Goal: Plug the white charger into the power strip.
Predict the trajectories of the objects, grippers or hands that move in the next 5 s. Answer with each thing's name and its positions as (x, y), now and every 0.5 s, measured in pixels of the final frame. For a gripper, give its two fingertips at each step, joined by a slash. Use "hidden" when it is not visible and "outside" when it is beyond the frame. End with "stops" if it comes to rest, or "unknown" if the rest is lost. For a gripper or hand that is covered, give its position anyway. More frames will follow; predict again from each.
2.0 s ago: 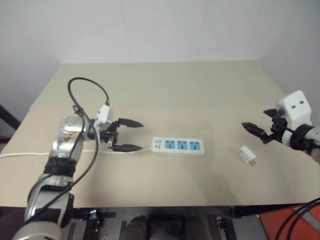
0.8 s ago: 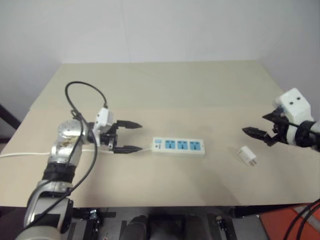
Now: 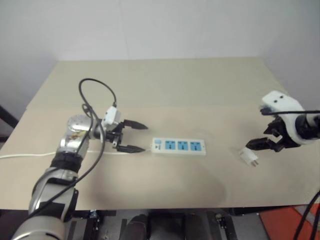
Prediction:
left gripper: (149, 128)/(146, 150) (150, 129)/(147, 150) (153, 130)/(151, 151) (158, 130)/(155, 151) (161, 135)/(158, 156) (163, 136)/(162, 157) (163, 137)/(163, 151) (162, 137)/(163, 151) (162, 135)/(163, 155) (162, 138)/(163, 157) (162, 140)/(163, 156)
right gripper: (263, 133)/(246, 146) (260, 134)/(243, 147) (259, 136)/(242, 149) (257, 139)/(240, 151) (256, 139)/(239, 151) (255, 140)/(239, 153) (256, 142)/(240, 155) (254, 141)/(238, 154) (252, 141)/(236, 154) (251, 137)/(235, 151) (253, 137)/(237, 150)

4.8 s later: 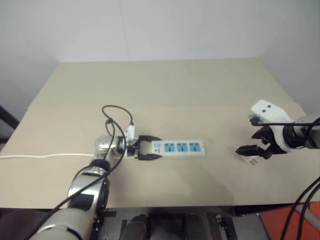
white power strip with blue sockets: (178, 149) (178, 149) (179, 149) (179, 149) (179, 149) (179, 149) (180, 152) (180, 155) (178, 157) (176, 157) (175, 157)
white charger: (247, 156) (247, 156) (248, 156) (249, 156) (249, 156) (250, 155) (217, 141) (184, 127) (172, 135) (168, 146) (167, 146)
left gripper: (162, 140)/(163, 156) (162, 140)/(163, 156) (163, 140)/(164, 156) (164, 140)/(164, 157) (163, 140)/(164, 157) (164, 140)/(164, 157) (164, 142)/(164, 159) (165, 144)/(164, 162) (163, 146)/(162, 164) (159, 146)/(159, 164) (158, 147)/(159, 165)
right gripper: (251, 137)/(235, 151) (255, 137)/(239, 149) (252, 140)/(237, 150) (249, 144)/(235, 152) (247, 145)/(238, 151) (247, 148)/(241, 152) (216, 133)/(211, 140) (184, 119)/(181, 128) (172, 127)/(170, 136) (167, 139)/(166, 147) (166, 138)/(165, 146)

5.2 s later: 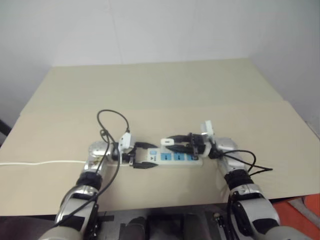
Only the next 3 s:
left gripper: (158, 147)/(158, 165) (158, 147)/(159, 164) (158, 147)/(159, 164) (157, 146)/(158, 164) (160, 146)/(161, 164) (142, 138)/(141, 159) (126, 134)/(125, 157)
right gripper: (166, 138)/(165, 146) (167, 141)/(166, 149) (166, 139)/(165, 150) (166, 137)/(165, 151) (175, 137)/(174, 157) (208, 139)/(206, 159) (237, 142)/(235, 164)

